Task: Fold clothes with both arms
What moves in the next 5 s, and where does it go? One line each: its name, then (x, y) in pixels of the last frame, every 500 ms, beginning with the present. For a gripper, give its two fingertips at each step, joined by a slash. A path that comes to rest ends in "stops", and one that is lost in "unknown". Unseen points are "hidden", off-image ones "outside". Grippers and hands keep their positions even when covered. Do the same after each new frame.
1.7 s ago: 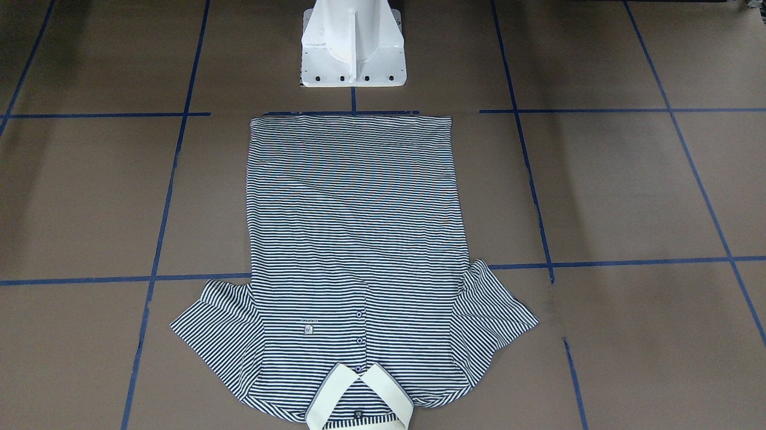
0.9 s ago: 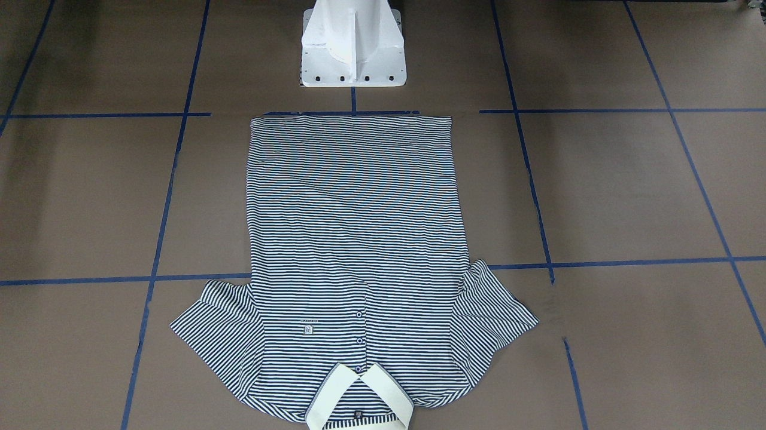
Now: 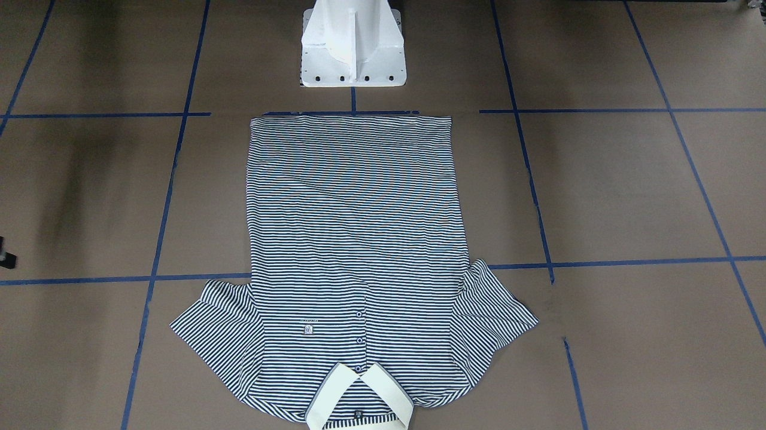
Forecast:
robot's right gripper: (32, 276)/outside (168, 299)/(118, 308) (197, 314)/(149, 322) (200, 323)/(152, 330) (199, 325)/(160, 331) (190, 329)/(175, 332) (199, 330)/(197, 330) (256, 302)/(254, 302) (299, 313)/(297, 314) (307, 339)/(306, 339) (327, 341)/(298, 343)

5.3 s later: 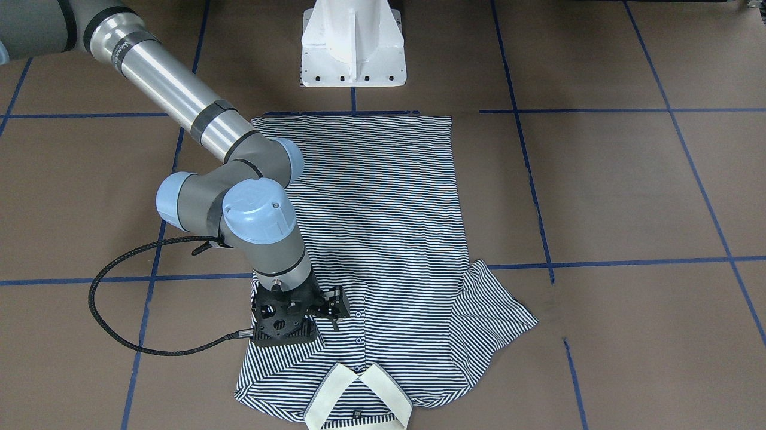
robot's left gripper: outside (723, 223)/(678, 221) (584, 266)/(545, 279) (556, 299)/(518, 314) (545, 310)/(508, 325) (544, 315)/(510, 329) (536, 320)/(510, 331) (522, 327)/(519, 328) (505, 318)/(505, 318) (452, 308)/(452, 308) (419, 326)/(418, 326)
robot's right gripper: (337, 330)/(291, 335) (289, 257)/(237, 262) (222, 199)/(167, 210) (219, 184)/(166, 196) stops

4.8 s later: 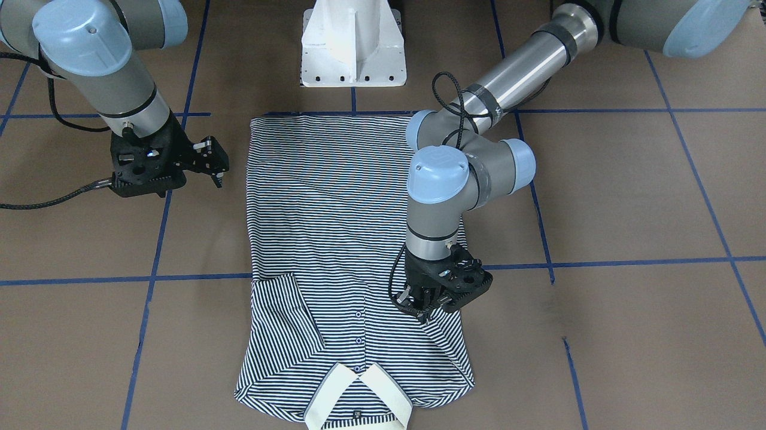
robot's left gripper: (423, 321)/(422, 321) (414, 326)/(404, 331) (419, 302)/(380, 314) (469, 239)/(425, 244) (489, 201)/(444, 204) (487, 198)/(443, 201) (485, 198)/(440, 200) (483, 198)/(439, 200) (482, 198)/(438, 200) (481, 196)/(437, 198) (464, 147)/(428, 154)
robot's right gripper: (219, 185)/(166, 195) (219, 186)/(166, 196) (219, 188)/(167, 196) (265, 166)/(219, 168) (289, 138)/(250, 137) (277, 135)/(239, 132) (276, 129)/(238, 127) (275, 127)/(244, 125) (266, 127)/(256, 126) (265, 124)/(264, 124) (274, 116)/(273, 116)

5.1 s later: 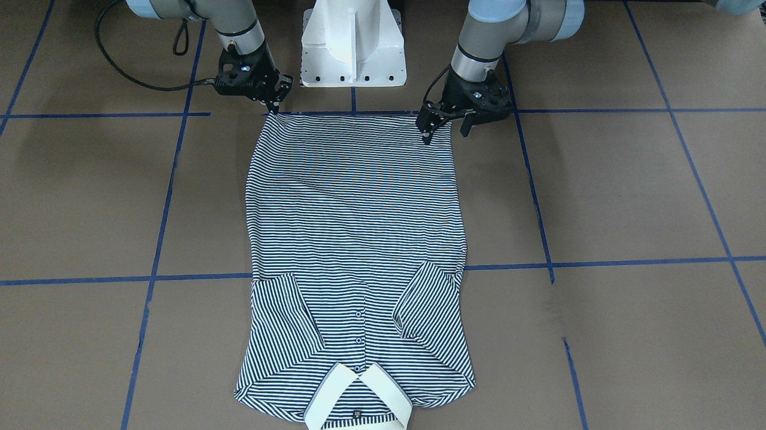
striped polo shirt with white collar: (356, 272) (356, 272) (356, 272) (356, 272) (356, 272) (356, 271) (356, 259) (356, 223) (356, 204) (358, 223) (358, 235)
robot's left gripper: (459, 133)/(425, 141) (455, 111)/(424, 121) (459, 114)/(429, 125) (459, 120)/(433, 130) (448, 123)/(438, 127) (441, 123)/(441, 123) (434, 107)/(434, 107) (427, 58)/(427, 58) (423, 43)/(422, 43) (430, 80)/(429, 80) (449, 132)/(448, 132)
robot's right gripper: (277, 114)/(276, 114) (281, 113)/(280, 113) (281, 114)/(280, 114) (281, 115)/(279, 115) (278, 117)/(277, 117) (279, 115)/(277, 115) (266, 102)/(265, 103) (259, 66)/(258, 66) (259, 63)/(258, 63) (251, 121)/(250, 121) (243, 180)/(242, 181)

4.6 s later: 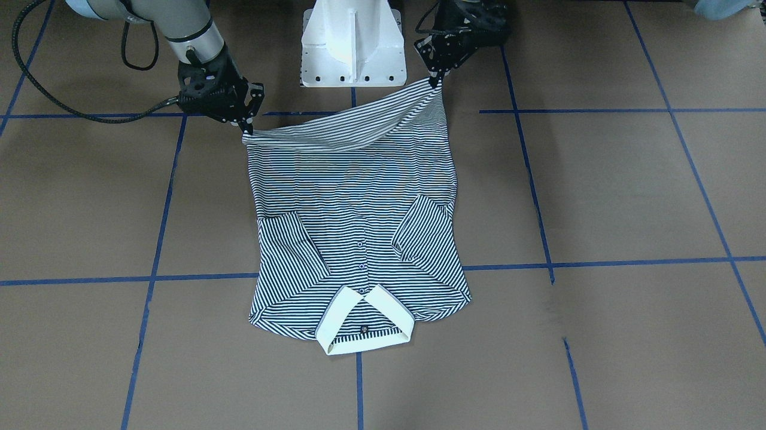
striped polo shirt with white collar: (358, 226) (358, 237) (359, 248) (359, 257) (361, 260) stops
robot's left gripper: (433, 86)/(432, 86) (450, 140)/(450, 140) (475, 208)/(474, 208) (487, 241)/(486, 241) (492, 270)/(491, 270) (502, 282)/(501, 282) (494, 281)/(493, 282) (484, 278)/(483, 278) (488, 271)/(468, 278) (492, 256)/(454, 269) (487, 248)/(448, 261)
robot's right gripper: (251, 129)/(250, 130) (245, 188)/(243, 188) (247, 241)/(246, 241) (234, 291)/(232, 291) (243, 309)/(242, 309) (246, 315)/(245, 315) (242, 317)/(241, 317) (251, 314)/(250, 314) (263, 308)/(240, 311) (276, 266)/(231, 273) (275, 209)/(234, 214)

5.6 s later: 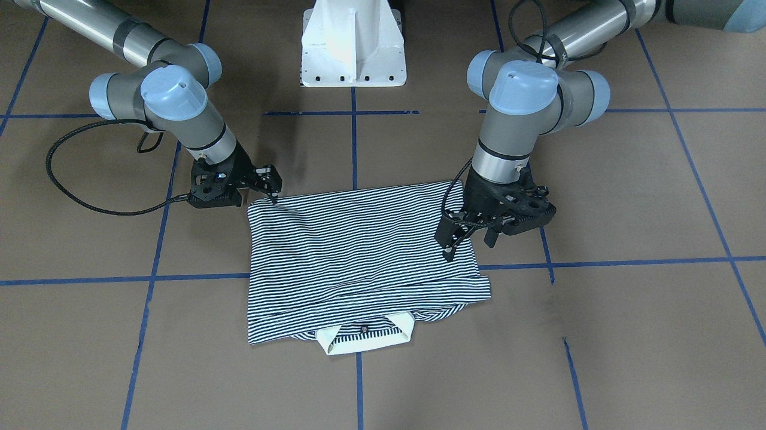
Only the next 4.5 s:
striped polo shirt with white collar: (363, 263) (363, 263) (362, 262) (362, 261) (347, 241) (322, 207) (297, 173) (284, 154) stops
robot's left gripper: (487, 247)/(448, 260) (487, 247)/(448, 260) (488, 247)/(450, 260) (488, 246)/(449, 259) (486, 244)/(448, 256) (485, 237)/(446, 248) (473, 222)/(434, 231) (437, 174)/(401, 185) (410, 141)/(382, 154) (405, 136)/(381, 149)
robot's right gripper: (278, 203)/(242, 207) (270, 211)/(243, 213) (260, 213)/(256, 214) (259, 210)/(258, 210) (241, 162)/(241, 162) (227, 83)/(227, 83) (249, 47)/(235, 51) (264, 60)/(229, 70) (265, 69)/(228, 80) (264, 69)/(227, 81)

